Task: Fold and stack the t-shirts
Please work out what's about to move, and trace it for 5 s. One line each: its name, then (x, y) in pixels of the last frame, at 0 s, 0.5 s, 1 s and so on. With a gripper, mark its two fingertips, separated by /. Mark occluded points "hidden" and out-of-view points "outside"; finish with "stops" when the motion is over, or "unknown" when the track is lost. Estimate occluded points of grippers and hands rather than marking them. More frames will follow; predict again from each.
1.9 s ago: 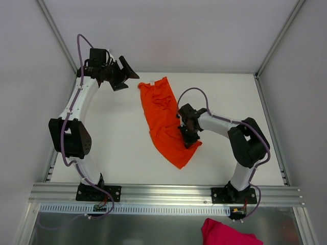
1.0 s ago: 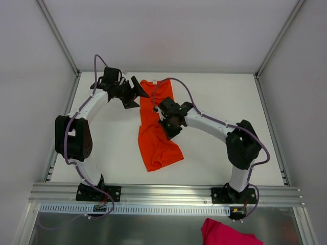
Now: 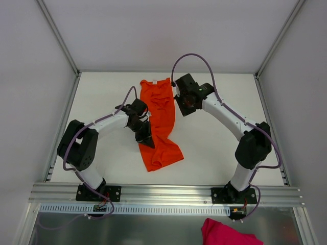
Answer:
orange t-shirt: (158, 126) (158, 126) (158, 131) (157, 133) (157, 133) (157, 132) (156, 131) (156, 131) (158, 132) (160, 133) (161, 134)
left gripper: (153, 148)/(154, 148) (154, 163)/(156, 163) (151, 174)/(153, 174) (158, 151)/(162, 151) (161, 114)/(163, 114) (158, 108)/(160, 108) (155, 106)/(157, 106) (151, 105)/(153, 105) (146, 101)/(152, 98) (144, 97)/(153, 91) (146, 89)/(156, 82)
right gripper: (183, 116)/(185, 116) (191, 103)/(194, 103) (208, 95)/(211, 95) (206, 99)/(209, 100) (199, 111)/(206, 115) (187, 125)/(193, 129) (175, 140)/(179, 142) (163, 154)/(166, 155) (167, 156)/(170, 157) (171, 158)/(174, 159) (176, 160)/(179, 161)

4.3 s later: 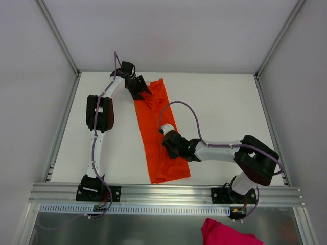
left gripper: (144, 100)/(152, 94) (145, 92)/(155, 86) (146, 108)/(157, 103) (143, 140)/(155, 137) (142, 151)/(153, 148) (142, 157)/(152, 155) (147, 159)/(152, 158) (149, 161)/(151, 161) (142, 159)/(144, 159) (140, 154)/(142, 154) (142, 149)/(146, 147)
right gripper: (170, 158)/(173, 159) (174, 160)/(177, 161) (182, 155)/(185, 157) (189, 142)/(192, 150) (186, 136)/(191, 151) (185, 134)/(190, 148) (185, 132)/(191, 147) (185, 133)/(192, 148) (182, 135)/(187, 150) (163, 143)/(167, 160) (145, 156)/(151, 173)

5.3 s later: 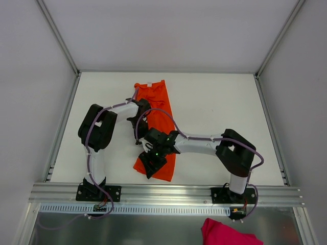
left gripper: (140, 146)/(147, 143) (135, 147)/(147, 141) (127, 149)/(138, 142) (120, 147)/(130, 140) (118, 146)/(128, 139) (118, 146)/(128, 139) (118, 146)/(128, 139) (120, 145)/(130, 139) (130, 148)/(138, 144) (135, 160)/(141, 158) (142, 168)/(147, 167)
right gripper: (141, 161)/(148, 179) (144, 165)/(151, 181) (137, 170)/(148, 183) (131, 170)/(144, 183) (133, 169)/(144, 179) (137, 171)/(146, 178) (142, 174)/(149, 179) (145, 174)/(150, 176) (158, 148)/(169, 155) (192, 133)/(196, 138) (191, 132)/(194, 136)

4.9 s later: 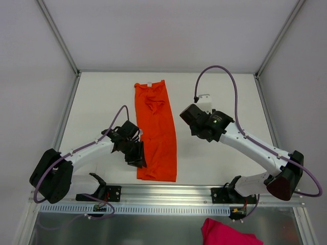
left gripper: (142, 167)/(147, 167) (142, 172)/(149, 171) (146, 172)/(149, 172) (156, 169)/(158, 169) (156, 170)/(169, 173) (134, 169)/(152, 169) (132, 172)/(145, 171) (133, 175)/(141, 174) (135, 178)/(137, 178) (135, 177)/(138, 177) (135, 177)/(140, 177)
right gripper: (191, 132)/(194, 136) (192, 131)/(195, 135) (191, 132)/(193, 136) (186, 134)/(189, 139) (185, 134)/(188, 139) (185, 135)/(187, 140) (182, 140)/(184, 147) (179, 146)/(181, 154) (176, 152)/(178, 161) (175, 162)/(178, 168) (173, 172)/(178, 175)

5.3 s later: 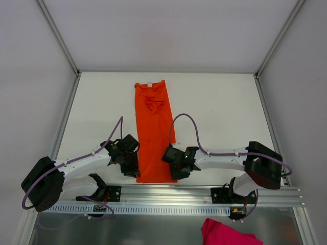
orange t-shirt: (155, 133) (155, 133) (154, 132) (153, 128) (155, 122) (156, 119) (156, 117) (155, 116) (155, 114) stops
left gripper: (135, 177)/(141, 177) (136, 177)/(138, 177) (136, 175)/(138, 175) (138, 164)/(140, 164) (138, 151)/(140, 150) (141, 140)/(143, 140) (141, 133)/(144, 133) (137, 128)/(139, 128) (134, 122)/(142, 120) (129, 120)/(145, 115) (133, 121)/(143, 117)
right gripper: (172, 179)/(178, 179) (174, 178)/(176, 178) (172, 175)/(174, 175) (169, 163)/(171, 162) (177, 153)/(179, 153) (177, 140)/(179, 139) (173, 127)/(175, 127) (172, 122)/(174, 122) (167, 110)/(170, 114) (164, 102)/(167, 112) (168, 112)/(171, 117)

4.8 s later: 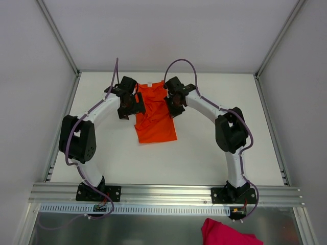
left gripper: (129, 119)/(145, 114) (139, 123)/(142, 123) (139, 128)/(145, 125) (139, 129)/(144, 127) (139, 121)/(142, 120) (137, 112)/(139, 111) (153, 118)/(155, 118) (156, 125)/(158, 124) (154, 123)/(156, 122) (151, 112)/(153, 111) (144, 113)/(147, 112)
right gripper: (168, 112)/(171, 118) (168, 110)/(170, 116) (168, 110)/(170, 116) (170, 111)/(172, 116) (174, 116)/(176, 124) (168, 126)/(171, 134) (186, 120)/(188, 124) (194, 119)/(195, 122) (196, 123)/(199, 126) (194, 128)/(198, 130) (183, 133)/(189, 133)

